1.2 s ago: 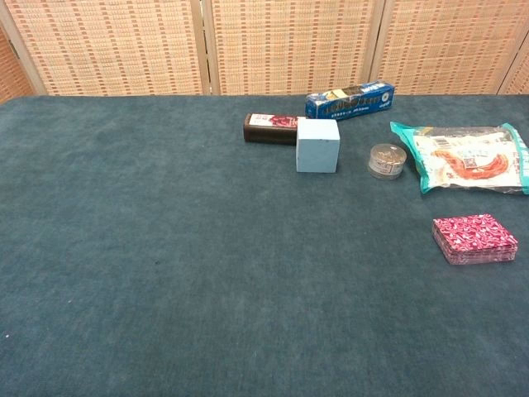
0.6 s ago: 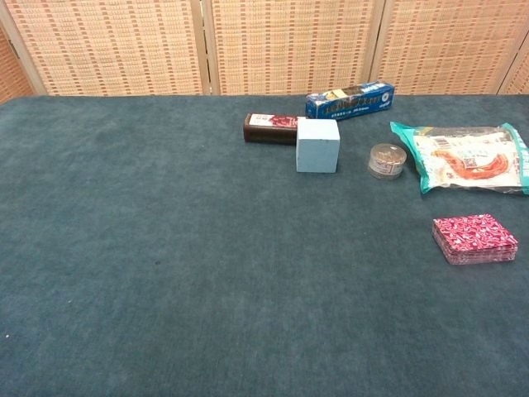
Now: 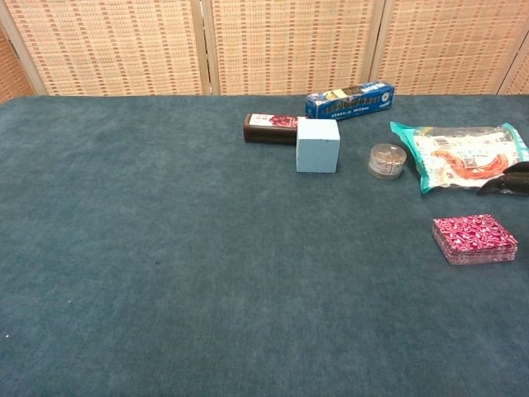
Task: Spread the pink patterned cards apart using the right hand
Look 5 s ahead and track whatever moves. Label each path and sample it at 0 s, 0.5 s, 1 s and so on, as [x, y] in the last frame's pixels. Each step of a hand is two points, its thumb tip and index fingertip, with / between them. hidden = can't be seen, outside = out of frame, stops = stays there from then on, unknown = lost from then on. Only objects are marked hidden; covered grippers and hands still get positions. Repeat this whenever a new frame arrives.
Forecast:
pink patterned card stack: [474, 235] [474, 235] [474, 235] [474, 234] [473, 233] [468, 222] [427, 217] [370, 239] [366, 256] stops
black and silver robot hand: [527, 252]/[477, 193] [506, 255]/[457, 203] [489, 257]/[448, 215] [483, 255]/[448, 218] [479, 254]/[448, 219] [473, 243]/[443, 207] [432, 238]/[401, 200] [377, 261]/[346, 222] [394, 269]/[351, 219] [458, 259]/[396, 193] [508, 264]/[443, 202]

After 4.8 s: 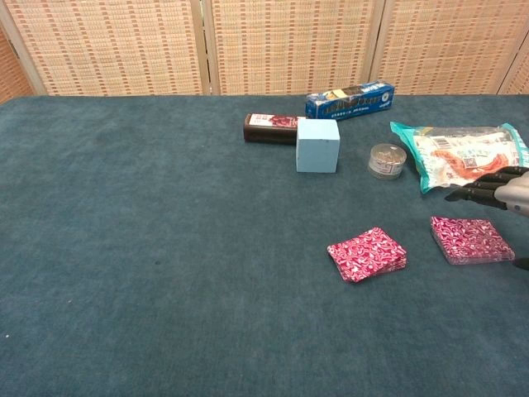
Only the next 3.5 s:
pink patterned card stack: [473, 241] [473, 241] [473, 241] [477, 244] [474, 239] [471, 227] [479, 294] [479, 311]
black and silver robot hand: [512, 262]/[446, 198] [501, 267]/[440, 208] [492, 265]/[445, 222] [488, 264]/[449, 229] [482, 258]/[447, 224] [477, 250]/[441, 212] [498, 318]/[442, 273] [513, 335]/[424, 256]

